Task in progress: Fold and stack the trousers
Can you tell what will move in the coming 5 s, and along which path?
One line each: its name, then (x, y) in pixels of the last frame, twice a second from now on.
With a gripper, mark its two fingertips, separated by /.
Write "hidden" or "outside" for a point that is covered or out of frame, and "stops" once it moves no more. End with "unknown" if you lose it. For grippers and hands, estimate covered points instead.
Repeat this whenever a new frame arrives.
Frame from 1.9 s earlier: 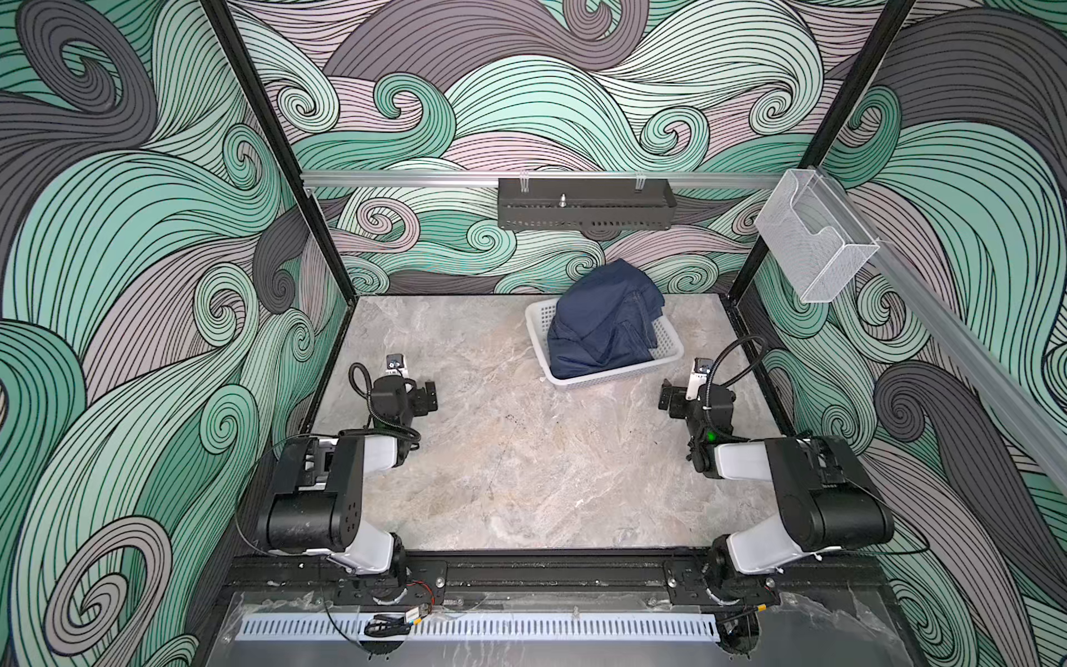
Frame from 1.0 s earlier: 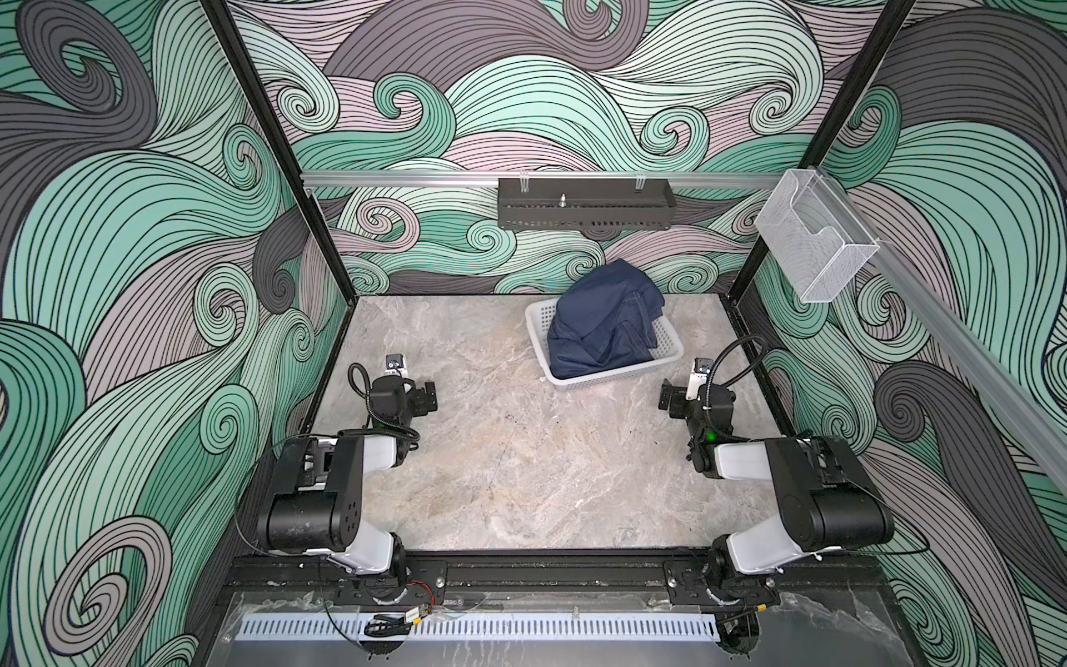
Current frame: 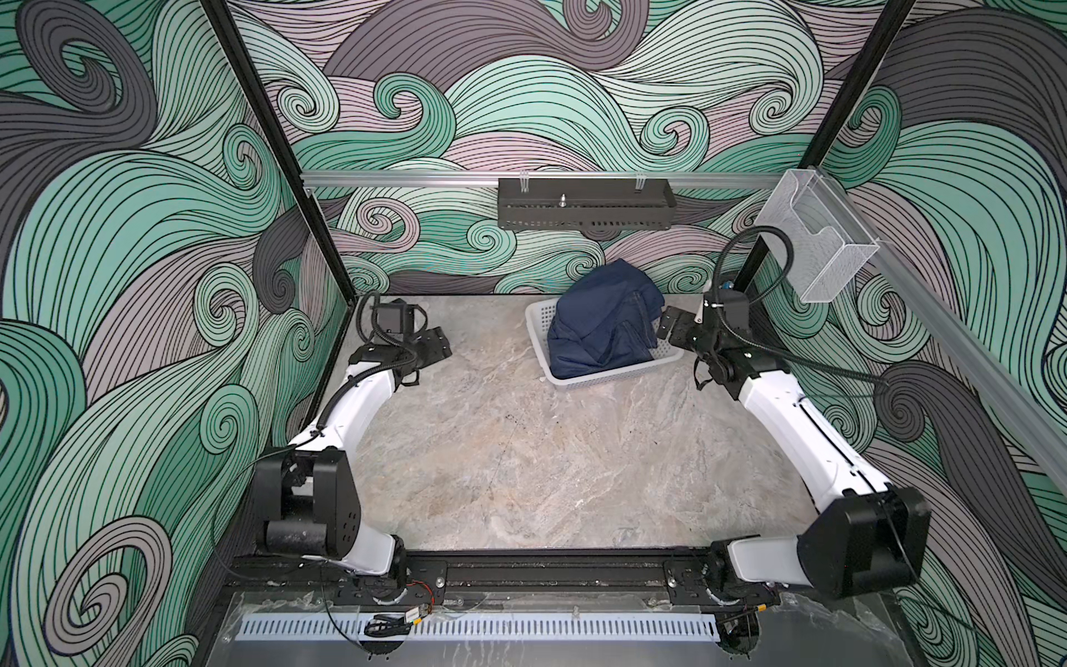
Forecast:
dark blue trousers: (603, 318) (603, 318) (603, 318) (610, 320) (617, 319) (622, 316) (626, 311) (634, 301) (646, 281) (664, 263) (640, 268)
white plastic basket: (603, 337) (603, 337) (603, 337) (612, 337) (619, 336) (622, 333) (626, 325) (628, 314) (622, 319) (615, 337) (615, 337)
robot's left gripper: (420, 354)/(447, 341) (495, 374)/(518, 361) (537, 358)/(558, 346) (549, 339)/(569, 327) (556, 328)/(575, 316) (558, 327)/(578, 314) (562, 327)/(581, 314) (543, 327)/(566, 311) (508, 329)/(531, 312) (483, 340)/(507, 322) (459, 350)/(483, 333)
robot's right gripper: (664, 315)/(705, 329) (601, 334)/(638, 342) (568, 339)/(603, 345) (609, 337)/(645, 344) (616, 316)/(649, 327) (613, 324)/(643, 338) (628, 324)/(635, 330) (637, 304)/(638, 305) (678, 232)/(680, 234) (693, 198)/(695, 199) (679, 184)/(682, 185)

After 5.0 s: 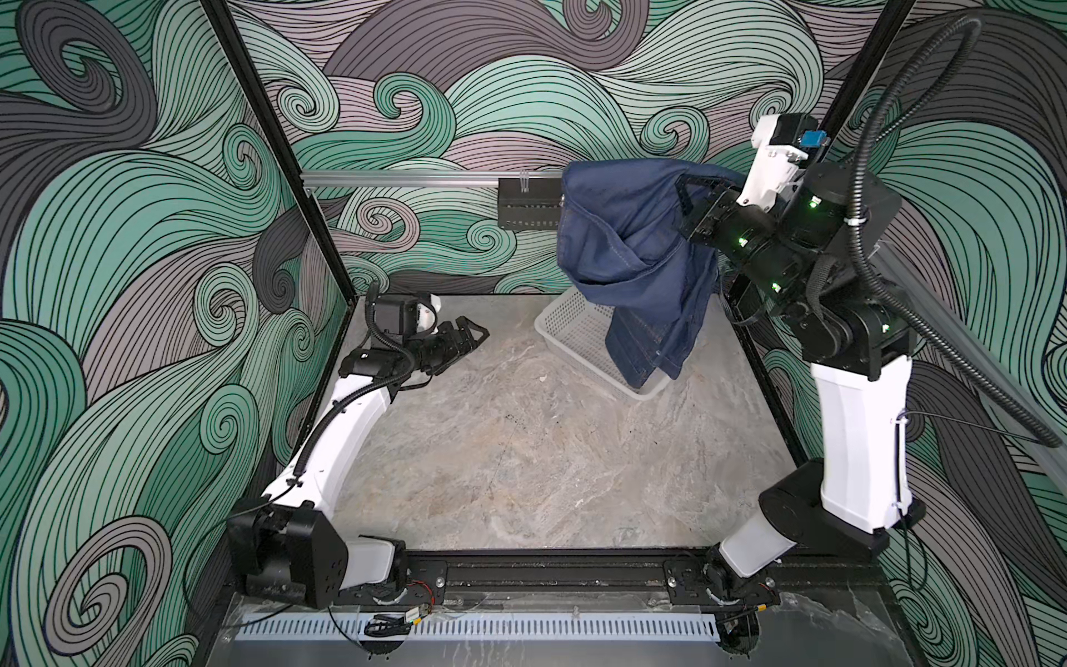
dark blue trousers: (644, 258) (585, 397) (596, 408) (569, 426) stops
white plastic basket: (615, 337) (615, 337) (615, 337) (615, 337) (615, 337) (615, 337) (615, 334) (617, 319) (619, 301) stops
robot's left gripper: (463, 350)/(487, 333) (412, 354)/(439, 335) (410, 370)/(439, 351) (397, 374)/(428, 356) (394, 386)/(431, 366) (430, 408)/(462, 392) (496, 447)/(529, 437) (515, 458)/(548, 448) (523, 453)/(551, 445) (518, 421)/(519, 421) (504, 424)/(534, 422)
robot's right gripper: (684, 178)/(687, 179) (598, 340)/(601, 340) (596, 352)/(599, 352) (550, 402)/(552, 402) (524, 423)/(563, 415) (611, 411)/(640, 416) (633, 422)/(649, 429) (628, 370)/(644, 382) (631, 335)/(652, 351) (648, 387)/(677, 407) (647, 446)/(675, 469)

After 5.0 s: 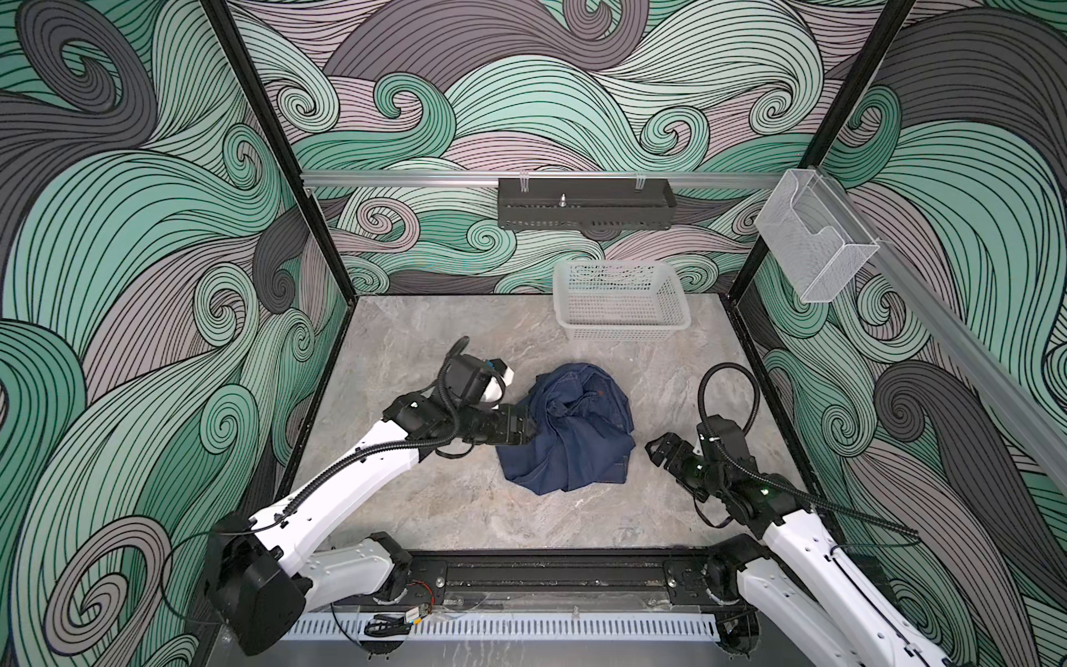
dark blue trousers: (567, 430) (567, 430) (563, 425) (548, 405) (539, 384) (541, 360) (550, 367) (547, 409) stops
robot's left gripper: (507, 429)/(539, 428) (541, 459)/(574, 461) (550, 437)/(551, 437) (501, 381)/(502, 381) (419, 348)/(419, 348) (370, 314)/(370, 313) (374, 328)/(377, 326) (357, 399)/(374, 374) (418, 395)/(438, 373) (436, 410)/(454, 389) (448, 381)/(448, 380)
robot's right gripper: (647, 447)/(675, 471) (639, 458)/(666, 483) (621, 463)/(645, 483) (595, 453)/(617, 467) (653, 403)/(654, 403) (718, 356)/(720, 356) (728, 364)/(729, 364) (716, 422)/(741, 438) (711, 425)/(736, 448) stops

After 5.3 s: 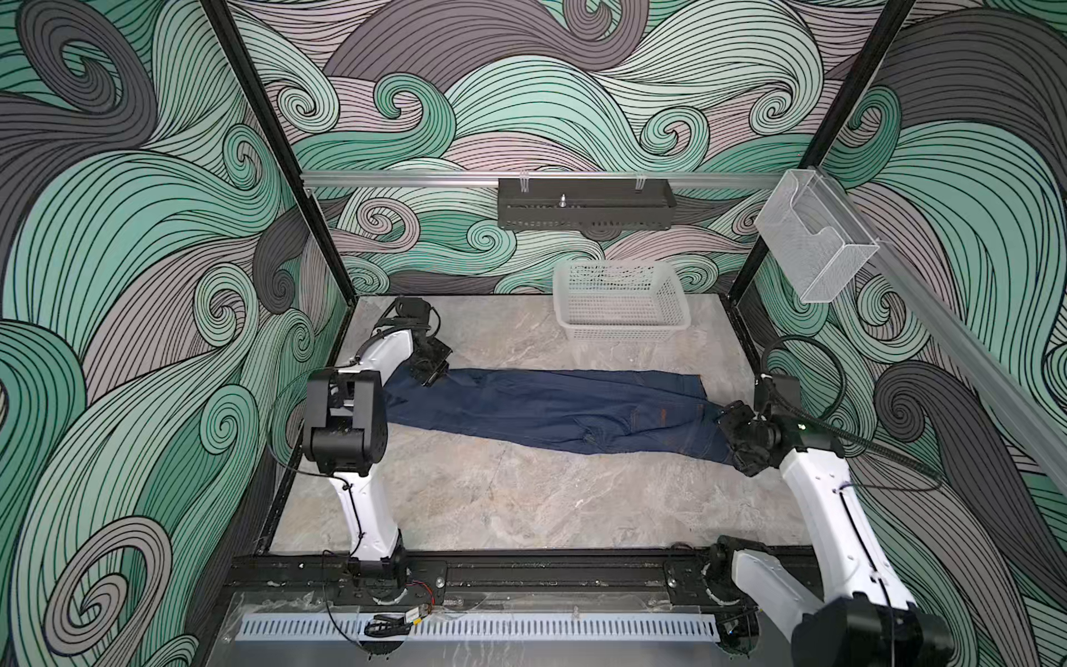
dark blue trousers: (552, 410) (553, 408) (554, 410) (552, 410) (552, 410) (552, 411) (552, 411) (539, 389) (537, 392) (542, 409) (541, 422)
robot's left gripper: (446, 373)/(446, 373) (427, 363)/(427, 362) (416, 366)/(416, 366) (413, 361)/(413, 361) (410, 364)/(411, 364) (408, 364)/(408, 364) (401, 359)/(401, 359) (384, 348)/(384, 348) (372, 271)/(372, 271) (383, 417)/(383, 417) (385, 442)/(385, 442)
robot's right gripper: (716, 420)/(738, 454) (718, 393)/(729, 429) (715, 393)/(723, 430) (700, 391)/(710, 427) (697, 395)/(708, 426) (699, 415)/(705, 431) (714, 407)/(714, 408) (724, 383)/(724, 384) (744, 301)/(744, 302) (738, 447)/(739, 449) (742, 492)/(743, 493)

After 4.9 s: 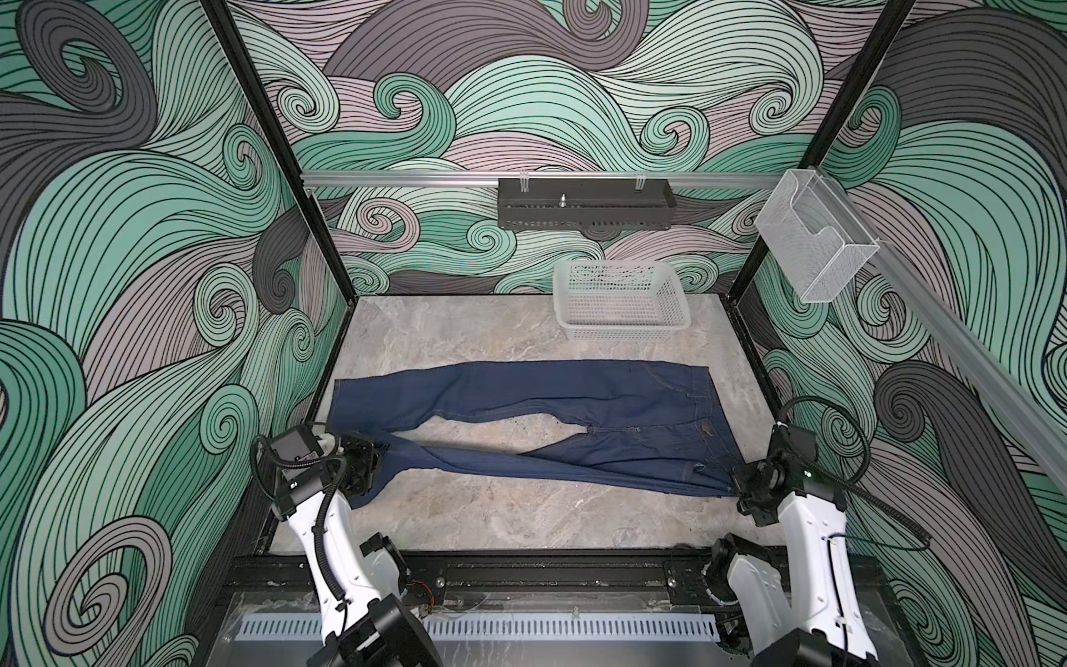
dark blue trousers: (542, 424) (540, 417) (545, 437) (549, 445) (549, 445) (558, 439) (566, 440) (574, 441) stops
robot's left gripper: (385, 445)/(385, 445) (380, 423)/(380, 423) (362, 466)/(366, 432) (361, 451)/(364, 416) (363, 453)/(366, 418) (356, 447)/(360, 412) (369, 447)/(373, 414) (398, 452)/(409, 423) (394, 449)/(407, 425) (402, 452)/(408, 442) (398, 409)/(398, 408)
robot's right gripper: (745, 494)/(745, 495) (743, 464)/(743, 465) (749, 482)/(766, 524) (677, 439)/(697, 466) (607, 438)/(630, 454) (636, 419)/(657, 443) (675, 420)/(690, 449) (682, 417)/(701, 447) stops

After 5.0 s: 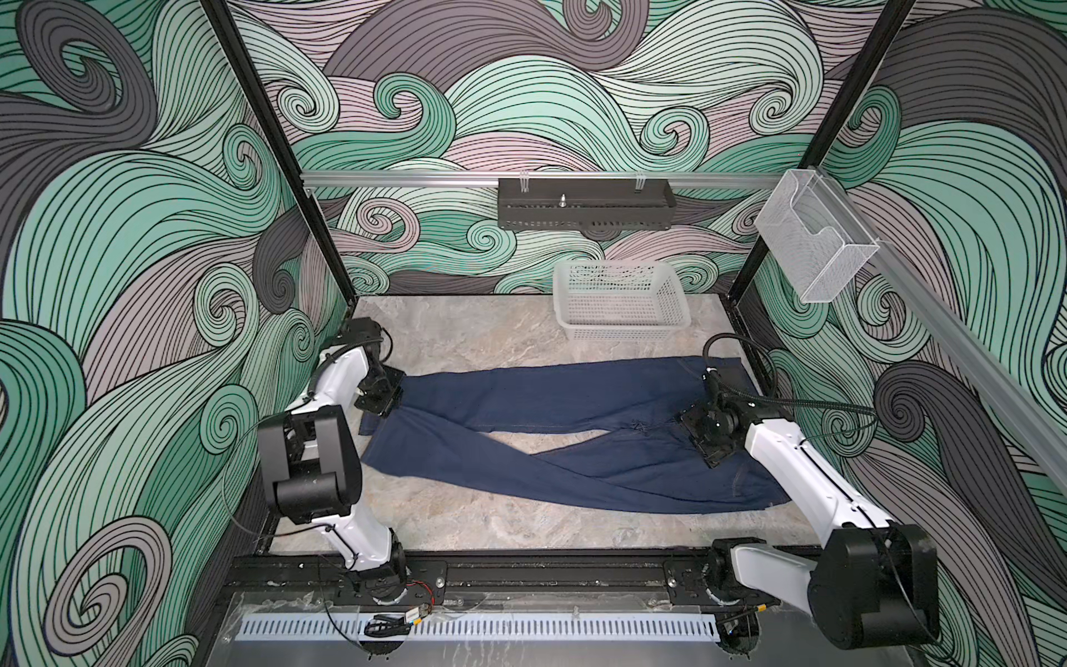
dark blue trousers: (577, 434) (579, 427) (573, 430) (568, 436) (563, 444) stops
robot's left gripper: (398, 409)/(398, 409) (378, 436)/(378, 435) (351, 452)/(351, 451) (331, 482)/(331, 482) (325, 514)/(337, 479) (369, 445)/(377, 420) (396, 399)/(400, 391) (399, 404)/(404, 399) (392, 373)/(398, 369) (402, 380)/(410, 374) (410, 373)/(416, 367)
robot's right gripper: (679, 423)/(700, 452) (683, 434)/(706, 463) (705, 454)/(732, 487) (727, 478)/(752, 516) (729, 480)/(754, 517) (708, 427)/(728, 456) (691, 401)/(709, 423) (690, 408)/(711, 433) (703, 387)/(725, 414) (700, 398)/(706, 405) (704, 391)/(710, 398)

